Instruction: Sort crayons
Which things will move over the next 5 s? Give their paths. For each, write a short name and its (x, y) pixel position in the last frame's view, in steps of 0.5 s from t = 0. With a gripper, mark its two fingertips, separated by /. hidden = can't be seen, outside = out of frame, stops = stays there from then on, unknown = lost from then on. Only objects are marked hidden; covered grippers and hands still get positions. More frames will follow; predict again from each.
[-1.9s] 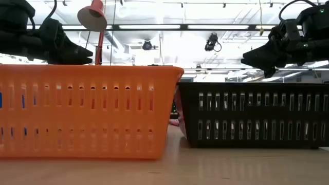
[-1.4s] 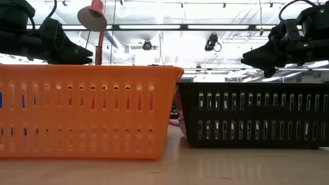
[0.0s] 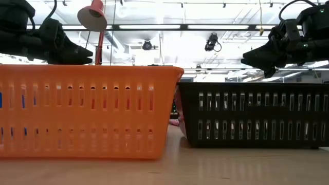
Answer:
robot's left gripper: (92, 65)/(93, 59) (92, 65)/(93, 59) (92, 65)/(93, 59) (92, 65)/(93, 59) (93, 46)/(93, 38) (90, 30)/(89, 21) (89, 31)/(89, 21) (91, 18)/(90, 9) (120, 44)/(123, 39) (130, 67)/(134, 63) (130, 72)/(133, 69)
robot's right gripper: (242, 56)/(241, 61) (242, 56)/(241, 61) (242, 56)/(241, 61) (242, 56)/(241, 61) (242, 56)/(241, 61) (242, 56)/(241, 61) (242, 47)/(240, 52) (245, 24)/(245, 30) (216, 42)/(217, 46) (199, 73)/(201, 75) (225, 98)/(226, 98)

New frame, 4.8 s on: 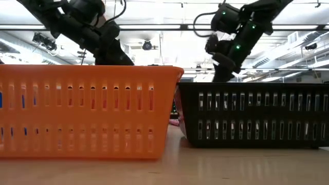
robot's left gripper: (130, 72)/(134, 69) (130, 73)/(133, 70) (130, 73)/(133, 70) (130, 73)/(133, 70) (130, 73)/(133, 70) (130, 73)/(133, 70) (131, 70)/(133, 67) (126, 56)/(128, 52) (122, 53)/(124, 48) stops
robot's right gripper: (212, 90)/(214, 90) (236, 112)/(238, 111) (237, 118)/(240, 116) (239, 125)/(241, 124) (242, 125)/(242, 125) (230, 112)/(231, 112) (180, 69)/(181, 70) (153, 70)/(153, 71) (141, 98)/(141, 99) (145, 93)/(146, 96) (173, 88)/(174, 89)

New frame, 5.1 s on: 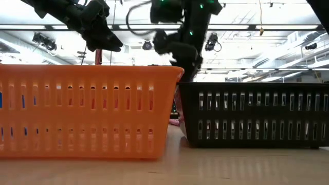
robot's left gripper: (121, 54)/(123, 50) (121, 54)/(123, 50) (121, 54)/(123, 50) (121, 55)/(122, 51) (121, 55)/(122, 51) (121, 55)/(122, 51) (121, 55)/(122, 51) (133, 64)/(129, 61) (152, 53)/(148, 51) (159, 47)/(156, 43) (159, 44)/(159, 44)
robot's right gripper: (179, 95)/(181, 95) (195, 117)/(197, 116) (197, 123)/(199, 122) (200, 123)/(202, 122) (205, 129)/(206, 129) (197, 117)/(197, 117) (168, 84)/(168, 85) (145, 30)/(146, 31) (144, 18)/(144, 19) stops

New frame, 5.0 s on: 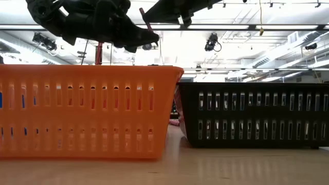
pink crayon: (149, 27) (149, 33) (145, 31) (139, 55) hidden hidden hidden hidden hidden hidden hidden
robot's left gripper: (159, 44)/(159, 44) (158, 51)/(158, 51) (148, 54)/(147, 52) (132, 96)/(132, 94) (121, 127)/(120, 126) (132, 107)/(127, 104) (155, 73)/(153, 73) (165, 74)/(162, 75) (144, 67)/(144, 67) (139, 70)/(139, 70) (142, 68)/(142, 67)
robot's right gripper: (145, 19)/(146, 19) (158, 18)/(161, 22) (189, 61)/(192, 63) (191, 69)/(193, 69) (188, 67)/(190, 66) (195, 71)/(197, 70) (196, 103)/(199, 102) (195, 116)/(198, 115) (198, 126)/(201, 124) (201, 128)/(202, 127) (203, 120)/(203, 120)

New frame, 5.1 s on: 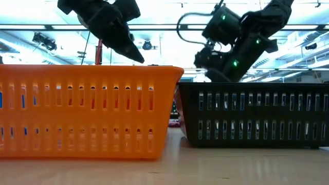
robot's left gripper: (145, 67)/(144, 66) (159, 76)/(158, 76) (164, 83)/(163, 84) (164, 83)/(163, 84) (163, 84)/(163, 84) (157, 86)/(157, 86) (128, 78)/(127, 77) (131, 103)/(130, 102) (135, 92)/(131, 89) (139, 95)/(140, 95) (132, 109)/(136, 108)
robot's right gripper: (197, 111)/(197, 111) (180, 92)/(180, 92) (174, 81)/(174, 81) (172, 77)/(172, 77) (172, 77)/(172, 77) (176, 70)/(176, 73) (194, 69)/(195, 70) stops

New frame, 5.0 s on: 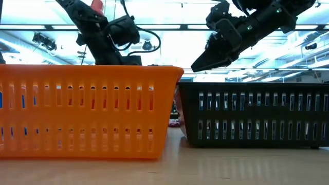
pink crayon: hidden hidden hidden hidden hidden hidden hidden hidden (186, 72) (185, 41) (186, 34)
robot's left gripper: (132, 109)/(136, 108) (150, 105)/(152, 105) (148, 105)/(151, 106) (148, 106)/(151, 106) (148, 106)/(150, 107) (148, 107)/(150, 107) (150, 106)/(150, 107) (155, 102)/(155, 103) (162, 96)/(162, 95) (183, 62)/(183, 60) (189, 39)/(189, 36)
robot's right gripper: (192, 68)/(193, 70) (199, 78)/(199, 80) (201, 114)/(201, 113) (200, 113)/(200, 113) (201, 127)/(201, 125) (202, 128)/(202, 128) (202, 125)/(202, 125) (197, 120)/(197, 119) (188, 72)/(188, 72) (189, 43)/(189, 43) (191, 36)/(192, 36)

